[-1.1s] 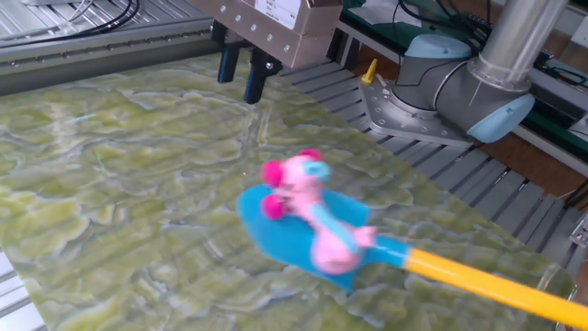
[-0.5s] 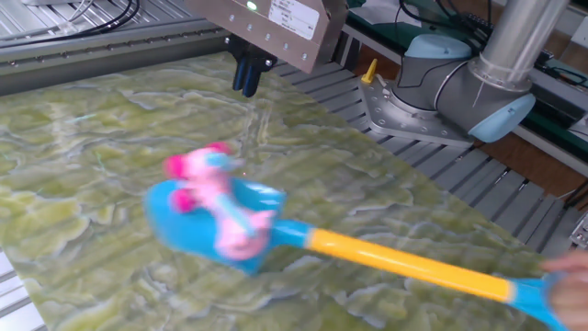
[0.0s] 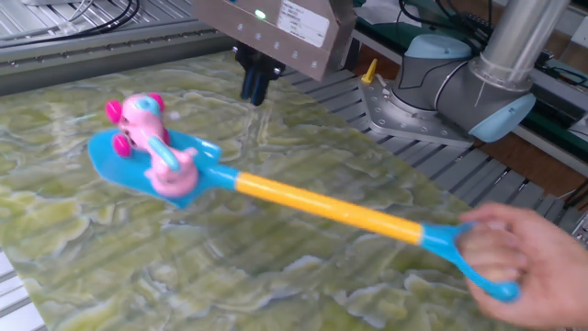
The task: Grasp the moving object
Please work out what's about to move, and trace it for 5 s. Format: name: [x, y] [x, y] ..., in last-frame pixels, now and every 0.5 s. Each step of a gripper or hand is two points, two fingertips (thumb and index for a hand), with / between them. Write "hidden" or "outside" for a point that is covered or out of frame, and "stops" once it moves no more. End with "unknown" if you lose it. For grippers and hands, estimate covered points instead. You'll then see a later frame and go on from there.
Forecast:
pink toy giraffe with wheels: [151, 143] [174, 134] [223, 128] [243, 131] [233, 143] [211, 153] [192, 134] [185, 122] [195, 134] [202, 147] [206, 157]
blue toy shovel with yellow shaft: [289, 198] [307, 188] [347, 183] [366, 188] [361, 200] [342, 210] [321, 191] [311, 179] [325, 191] [331, 201] [333, 207]
human hand: [460, 217]/[503, 226] [468, 211]/[512, 219] [497, 211]/[542, 219] [517, 218]/[562, 226] [516, 228]/[564, 237] [505, 235]/[552, 244] [480, 216]/[524, 225] [470, 205]/[513, 214] [484, 217]/[528, 225] [490, 224]/[535, 233] [492, 229]/[538, 237]
gripper: [248, 100]/[243, 97] [273, 110]/[268, 108] [273, 104]/[267, 102] [294, 121]/[288, 120] [292, 93]/[250, 91] [197, 128]/[141, 127] [181, 145]/[126, 151] [231, 85]/[164, 96] [223, 95]/[159, 106] [211, 147]/[167, 157] [203, 173]/[196, 175]

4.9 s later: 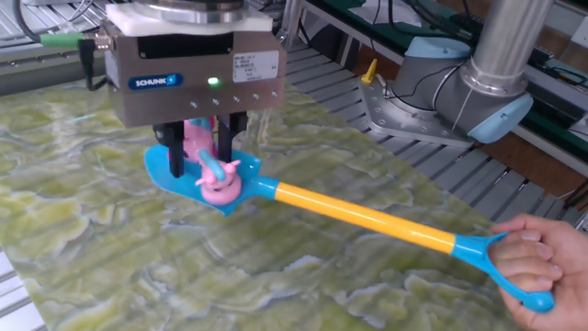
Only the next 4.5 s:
pink toy giraffe with wheels: [206, 156] [209, 152] [214, 120] [206, 42] [149, 9] [94, 26] [93, 49] [87, 63] [81, 78] [78, 85]
blue toy shovel with yellow shaft: [333, 207] [335, 209] [338, 211] [334, 223] [354, 222] [393, 217] [388, 276] [413, 308] hidden hidden
human hand: [492, 228]/[537, 236] [493, 233]/[538, 241] [492, 245]/[537, 252] [489, 253]/[532, 261] [504, 253]/[548, 260] [535, 254]/[577, 261] [533, 298]/[577, 308] outside outside outside
gripper: [208, 171]/[189, 176] [213, 175]/[207, 177] [218, 132]/[211, 133] [203, 37]/[196, 37] [127, 11]/[120, 8] [88, 36]/[82, 33] [90, 60]/[86, 57] [84, 71]/[80, 68] [77, 86]/[74, 83] [74, 101]/[71, 98]

